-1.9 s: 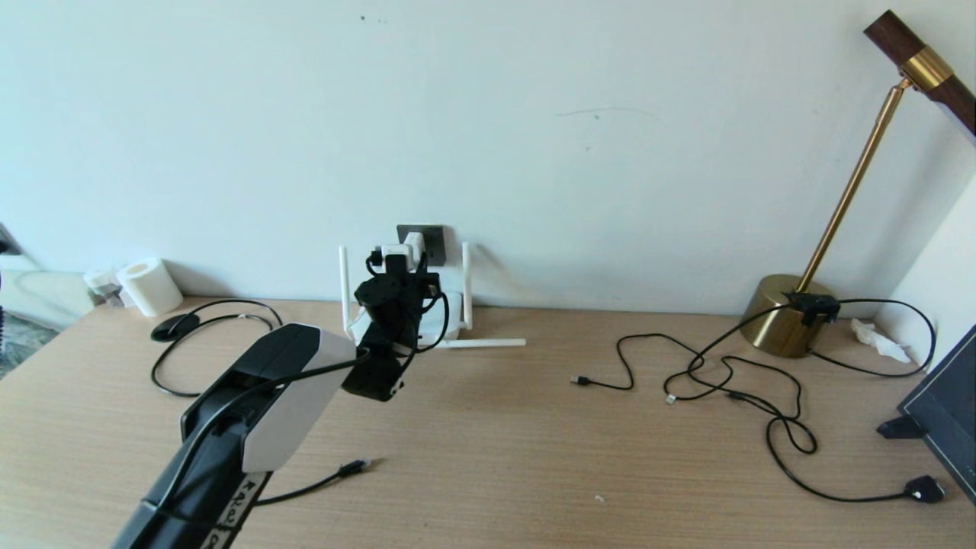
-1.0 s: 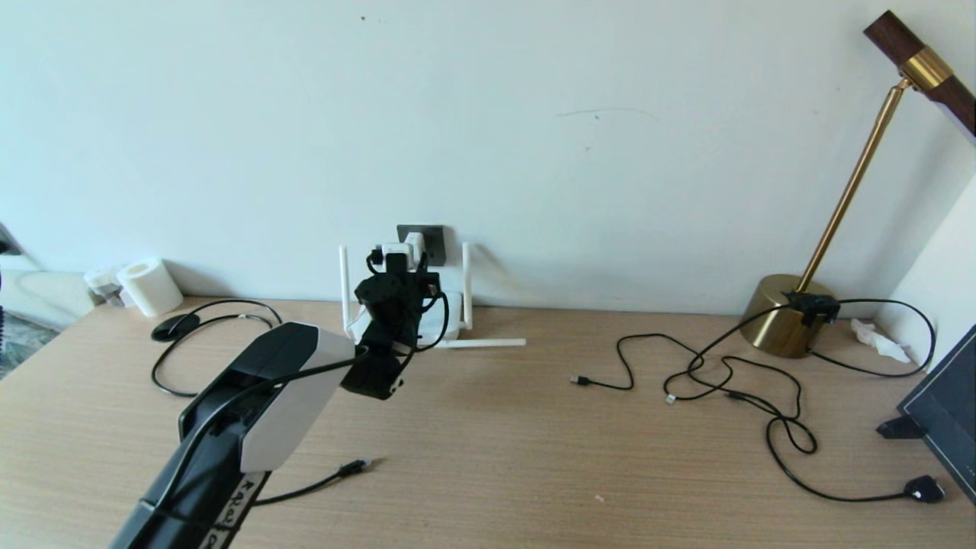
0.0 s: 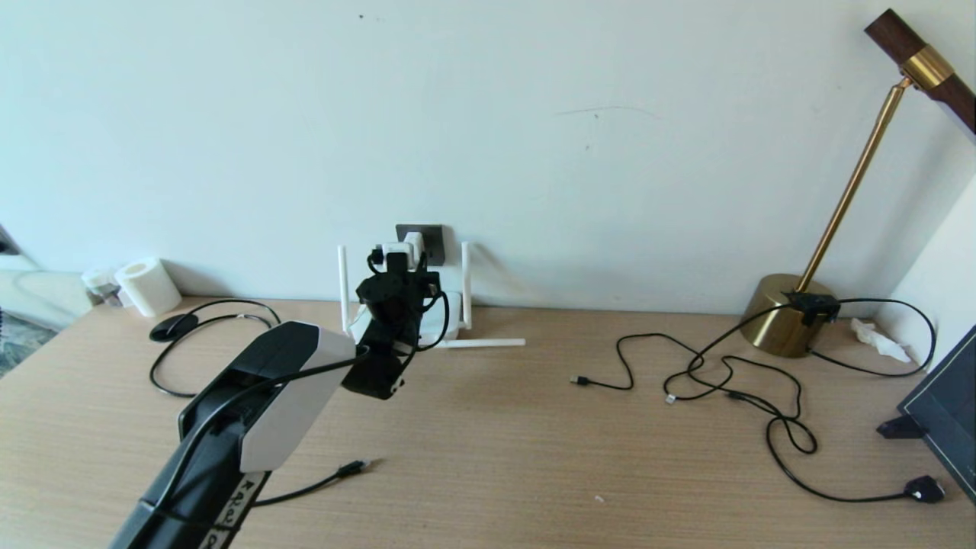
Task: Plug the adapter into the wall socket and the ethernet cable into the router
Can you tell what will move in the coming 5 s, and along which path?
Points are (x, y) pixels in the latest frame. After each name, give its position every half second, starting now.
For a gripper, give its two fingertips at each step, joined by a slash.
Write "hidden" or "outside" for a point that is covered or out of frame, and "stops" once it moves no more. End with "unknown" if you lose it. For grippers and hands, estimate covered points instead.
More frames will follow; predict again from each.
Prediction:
robot's left gripper: (409, 269)/(422, 269) (410, 272)/(423, 272) (410, 273)/(423, 274) (405, 277)/(428, 278) (396, 274)/(437, 276) (383, 270)/(433, 271) (378, 319)/(435, 331) (334, 367)/(397, 412) (274, 507)/outside (247, 515)/outside (284, 453)/(286, 544)

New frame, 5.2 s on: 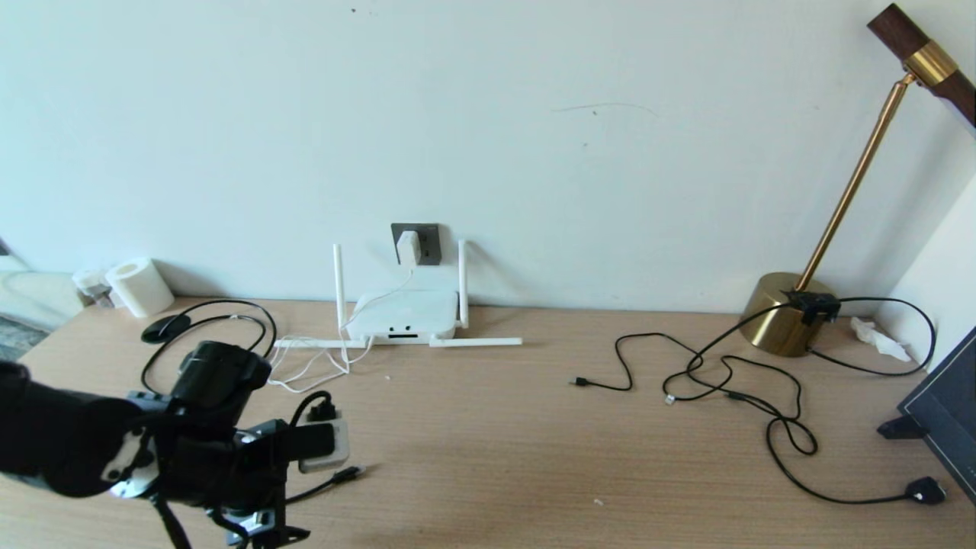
black ethernet cable: (217, 390) (217, 390) (217, 390) (222, 386) (228, 382) (247, 353) (253, 338) (256, 338) (267, 339) (282, 335) (294, 335)
robot's left gripper: (299, 442)/(303, 527) (313, 440)/(317, 519) (318, 457)/(321, 514) (322, 489)/(323, 492) (341, 471)/(342, 474) (403, 337)/(404, 339) (403, 312)/(403, 315) (412, 320)/(413, 323) (422, 321)/(422, 325) (469, 312)/(470, 315) (484, 316)/(485, 320)
robot's right gripper: outside outside outside outside outside outside outside outside (961, 514)/(959, 511) (769, 372)/(769, 385) (636, 310)/(643, 335)

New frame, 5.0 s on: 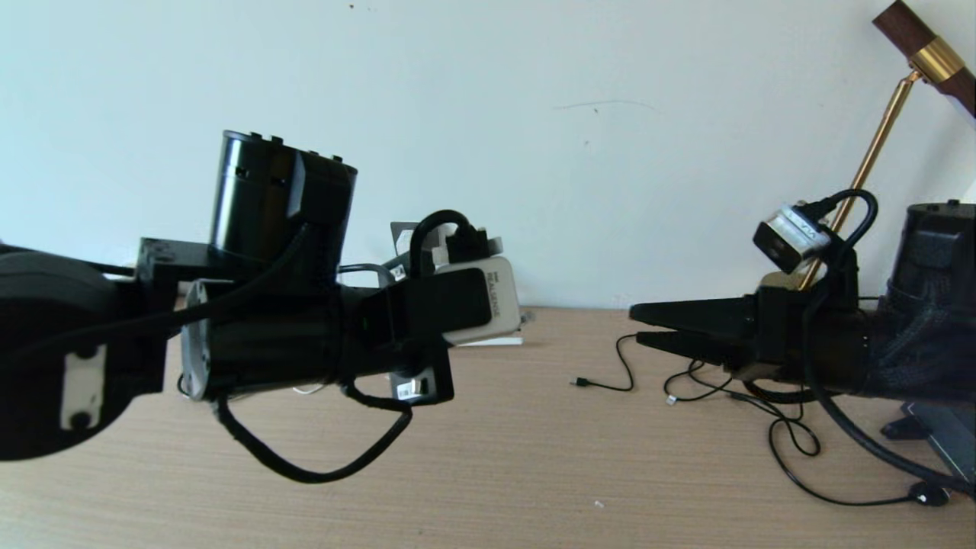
black ethernet cable: (294, 335) (310, 339) (345, 339) (357, 340) (357, 340) (358, 341) (360, 342) (358, 330) (360, 316) (380, 308) (369, 310)
robot's left gripper: (484, 316)/(485, 320) (511, 319)/(511, 323) (554, 326)/(554, 329) (559, 333)/(560, 336) (561, 332)/(561, 336) (562, 331)/(563, 334) (563, 338)/(564, 343) (556, 313)/(564, 377) (528, 250)/(551, 351) (524, 240)/(550, 357) (541, 211)/(570, 334)
robot's right gripper: (636, 310)/(643, 335) (599, 325)/(612, 346) (592, 325)/(610, 346) (583, 317)/(602, 339) (581, 326)/(597, 345) (587, 342)/(588, 343) (586, 346)/(587, 347) (592, 352)/(593, 354) (601, 310)/(601, 316) (628, 277)/(628, 285) (608, 292)/(607, 300)

